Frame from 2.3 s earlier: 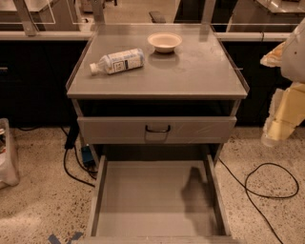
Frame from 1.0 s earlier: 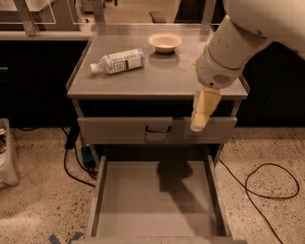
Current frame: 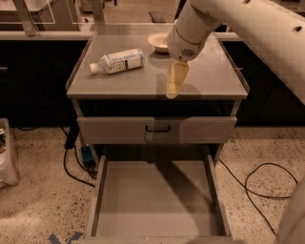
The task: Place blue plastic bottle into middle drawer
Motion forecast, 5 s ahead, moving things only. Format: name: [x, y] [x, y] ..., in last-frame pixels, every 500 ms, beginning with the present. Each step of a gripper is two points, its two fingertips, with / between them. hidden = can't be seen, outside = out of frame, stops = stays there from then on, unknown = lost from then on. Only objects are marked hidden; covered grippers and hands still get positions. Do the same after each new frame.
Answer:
plastic bottle with blue and white label: [119, 62] [119, 62] [119, 62] [119, 62] [119, 62] [119, 62] [120, 63] [120, 64] [121, 64] [121, 64] [124, 55]
robot gripper with yellow fingers: [171, 97]/[164, 41] [160, 89]/[149, 38] [149, 82]/[133, 34] [141, 77]/[121, 33] [136, 80]/[115, 36] [131, 84]/[108, 41] [124, 82]/[107, 48] [119, 77]/[109, 53] [118, 76]/[110, 55] [118, 76]/[110, 55] [121, 68]/[112, 46]

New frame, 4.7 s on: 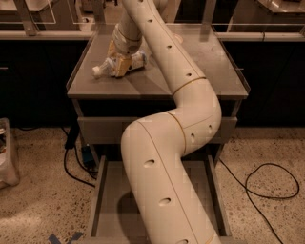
plastic bottle with blue and white label: [121, 64] [125, 51] [130, 37] [137, 19] [145, 1] hidden [167, 0] [168, 15] [169, 30] [171, 54] [175, 94]
robot gripper with yellow fingers: [118, 76]/[110, 55] [122, 63]/[113, 41] [125, 51]/[116, 26] [132, 31]/[122, 13] [138, 12]/[129, 0] outside [151, 10]/[151, 0] [150, 29]/[151, 6] [149, 48]/[151, 11] [149, 74]/[153, 29] [153, 113]/[160, 72]

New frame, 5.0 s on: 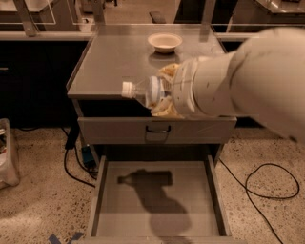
plastic bottle with blue and white label: [175, 94] [175, 127] [173, 143] [169, 153] [165, 159] [162, 173] [162, 177] [158, 175] [155, 175] [152, 178] [149, 180]
robot gripper with yellow fingers: [153, 113]/[160, 72] [155, 144]/[162, 107] [153, 158]/[160, 125] [151, 167]/[158, 135] [149, 173]/[156, 141] [148, 187]/[153, 157] [148, 192]/[153, 163] [145, 189]/[149, 161] [142, 189]/[146, 163] [139, 191]/[142, 166] [136, 193]/[139, 170]

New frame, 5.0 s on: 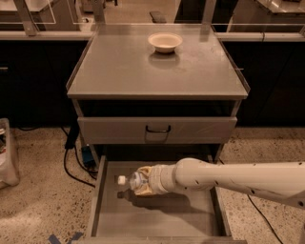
plastic bottle with blue and white label: [149, 180] [150, 188] [150, 191] [151, 195] [151, 197] [151, 199] [151, 200] [150, 201] [148, 205] stops
robot gripper with yellow fingers: [136, 193]/[139, 170] [138, 202]/[140, 178] [139, 204]/[142, 180] [141, 207]/[143, 184] [142, 208]/[143, 186] [142, 210]/[144, 188] [142, 210]/[144, 188] [144, 214]/[145, 185] [147, 224]/[148, 176] [154, 227]/[157, 176] [161, 229]/[167, 175]

